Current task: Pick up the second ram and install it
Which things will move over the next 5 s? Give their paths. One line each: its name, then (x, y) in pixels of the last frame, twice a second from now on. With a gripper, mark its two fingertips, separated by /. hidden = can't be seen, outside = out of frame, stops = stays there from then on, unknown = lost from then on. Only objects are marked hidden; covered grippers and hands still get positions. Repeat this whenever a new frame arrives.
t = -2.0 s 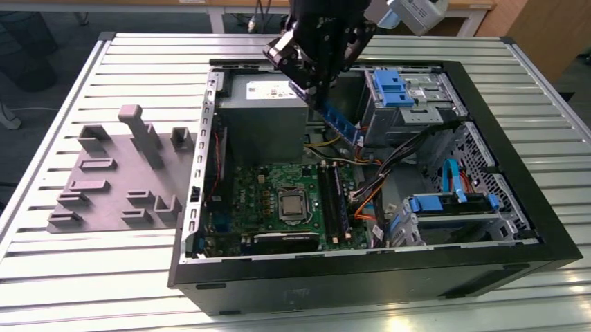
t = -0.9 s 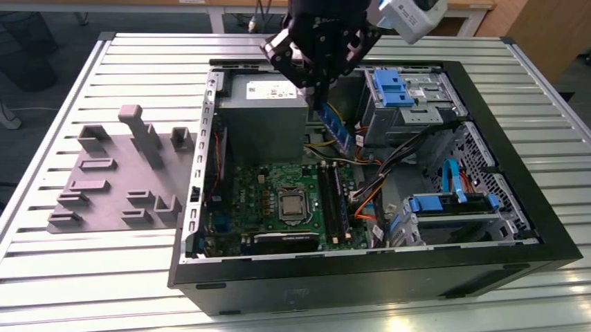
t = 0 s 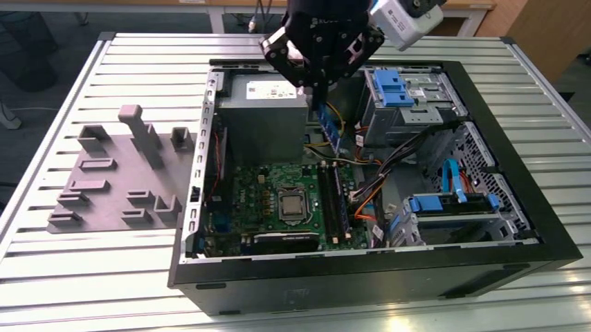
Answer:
blue RAM stick: (322, 114) (321, 116) (320, 116) (318, 117) (318, 117) (318, 117) (318, 117) (318, 117) (318, 117) (319, 123) (320, 129)

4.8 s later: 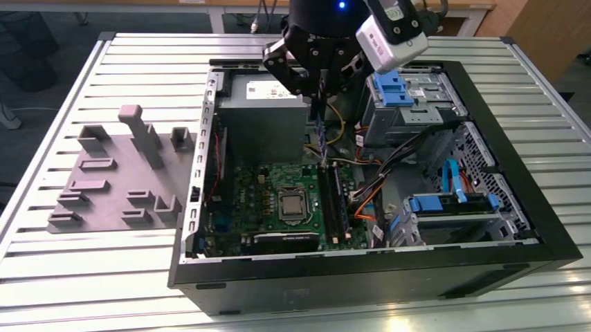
blue RAM stick: (319, 127) (320, 130) (320, 134) (320, 137) (320, 140) (321, 145) (321, 149) (321, 153) (321, 154) (321, 158) (322, 162)
gripper: (316, 116)/(313, 117) (316, 120)/(313, 120) (317, 122)/(313, 122) (317, 124)/(314, 124) (317, 128)/(313, 128) (318, 133)/(315, 133) (318, 137)/(315, 137) (317, 141)/(314, 141) (317, 142)/(314, 142) (317, 145)/(314, 145) (318, 149)/(315, 149)

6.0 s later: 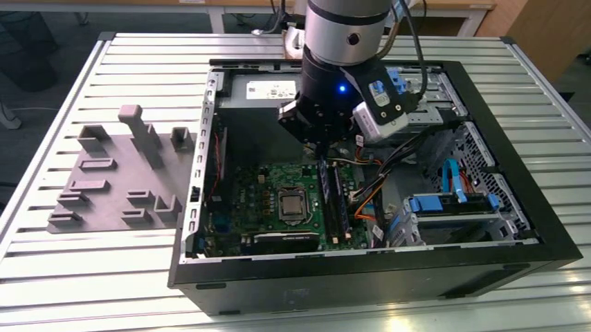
blue RAM stick: (323, 171) (324, 174) (325, 177) (326, 181) (327, 184) (327, 185) (327, 186) (328, 187) (328, 190) stops
gripper: (320, 156)/(317, 156) (321, 160)/(319, 160) (324, 163)/(321, 163) (324, 166)/(321, 166) (324, 169)/(321, 169) (324, 172)/(321, 172) (324, 172)/(321, 172) (324, 174)/(322, 174) (324, 177)/(322, 177) (325, 180)/(322, 180) (326, 183)/(323, 183)

